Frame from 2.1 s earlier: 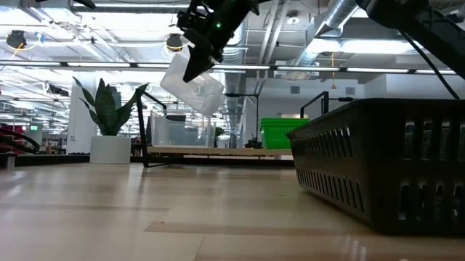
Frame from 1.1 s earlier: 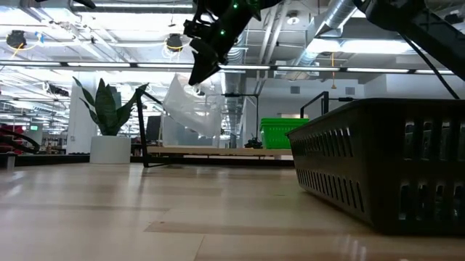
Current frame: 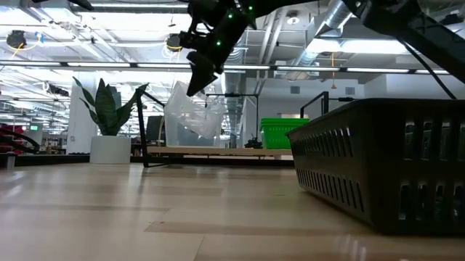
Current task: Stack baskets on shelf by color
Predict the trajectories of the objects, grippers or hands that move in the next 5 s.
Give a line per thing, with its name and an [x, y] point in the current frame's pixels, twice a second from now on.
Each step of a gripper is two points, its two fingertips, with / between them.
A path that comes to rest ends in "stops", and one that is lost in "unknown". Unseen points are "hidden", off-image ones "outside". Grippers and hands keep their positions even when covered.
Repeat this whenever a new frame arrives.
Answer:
clear plastic bin: [194, 112] [197, 102] [208, 108] [207, 113] [206, 119] stops
clear plastic bin: [193, 130] [195, 130] [202, 130] stops
clear plastic bin: hidden hidden hidden hidden hidden hidden hidden hidden [16, 145] [41, 141] [81, 135]
robot's left gripper: [93, 9]/outside [93, 9]/outside [93, 9]/outside [93, 9]/outside [92, 9]/outside outside outside outside outside [140, 135]/[140, 135] [173, 71]/[175, 60]
robot's right gripper: [187, 95]/[191, 94] [191, 92]/[191, 92] [200, 96]/[200, 96] [198, 97]/[199, 96] [205, 81]/[210, 80] [197, 46]/[200, 61] [198, 16]/[202, 38] outside/[205, 20] outside/[214, 16] outside outside

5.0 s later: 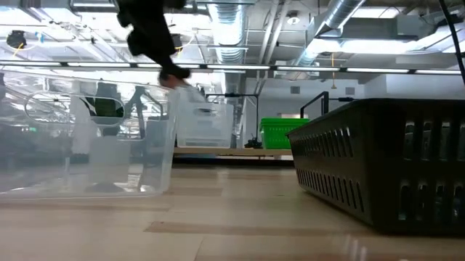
clear plastic bin: [81, 135] [81, 135] [81, 135] [110, 136] [148, 104] [202, 20] [205, 51] [214, 78] [214, 86] [211, 91] [211, 102]
robot's left gripper: [173, 71]/[175, 60] [123, 4]/outside outside outside outside outside outside outside outside outside outside
robot's right gripper: outside outside [152, 47]/[151, 71] [150, 115]/[151, 123] [199, 158]/[198, 157] outside [215, 72]/[215, 72] [221, 97]/[221, 97] [222, 103]/[222, 103] [220, 107]/[220, 106] [223, 109]/[221, 107]

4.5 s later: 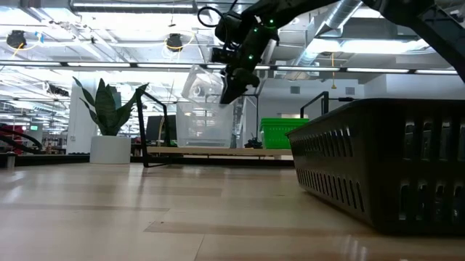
clear plastic bin: [205, 122] [209, 122] [211, 123] [211, 123] [211, 123] [202, 122] [195, 122] [195, 122] [189, 122] stops
clear plastic bin: [204, 130] [208, 130] [211, 130] [211, 130] [211, 130] [201, 130] [194, 130] [194, 130] [189, 130] stops
clear plastic bin: [211, 91] [211, 102] [211, 111] [211, 114] [211, 114] [202, 113] [195, 113] [195, 113] [189, 113] stops
robot's left gripper: outside outside outside outside outside outside outside outside [105, 2]/outside [103, 5]/outside [102, 5]/outside
robot's right gripper: [220, 107]/[220, 106] [223, 109]/[221, 107] [224, 107]/[222, 105] [221, 84]/[220, 83] [253, 101]/[256, 101] [244, 114]/[245, 113] [215, 94]/[217, 94] [230, 110]/[233, 109] [223, 126]/[225, 125] [217, 116]/[220, 115] [280, 57]/[281, 66]

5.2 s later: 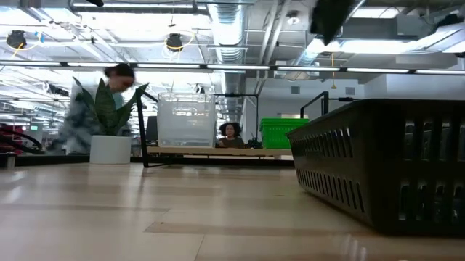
black slotted basket: hidden hidden hidden hidden hidden hidden [237, 107] [236, 122] [235, 136] stops
robot's right gripper: [324, 35]/[321, 48] [445, 117]/[410, 125] [431, 150]/[400, 152] [407, 154]/[403, 154] [335, 46]/[335, 46] [247, 65]/[247, 65] [246, 103]/[246, 103] [246, 113]/[246, 113] [246, 113]/[248, 113] [304, 76]/[308, 82] [431, 96]/[415, 103]

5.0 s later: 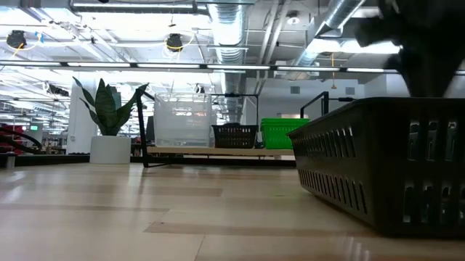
black slotted basket: hidden hidden hidden [326, 64] [259, 56] [237, 98] [238, 108] [239, 117] [238, 129] stops
robot's right gripper: [431, 96]/[415, 103] outside/[443, 153] [450, 179]/[448, 179] [338, 52]/[338, 52] [252, 55]/[252, 55] [230, 100]/[230, 100] [231, 118]/[231, 118] [233, 120]/[234, 120] [234, 109]/[236, 110] outside outside

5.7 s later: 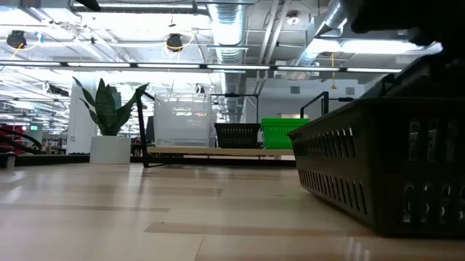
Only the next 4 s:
black slotted basket: [391, 165] [318, 96] [257, 59] [242, 89] [238, 109] [239, 115] [239, 122] [238, 129] [238, 133]
robot's right gripper: outside [387, 88]/[386, 89] [256, 54]/[256, 54] [238, 92]/[238, 92] [243, 116]/[243, 116] [242, 117]/[242, 117] [241, 117]/[242, 116] [242, 62]/[243, 65] outside

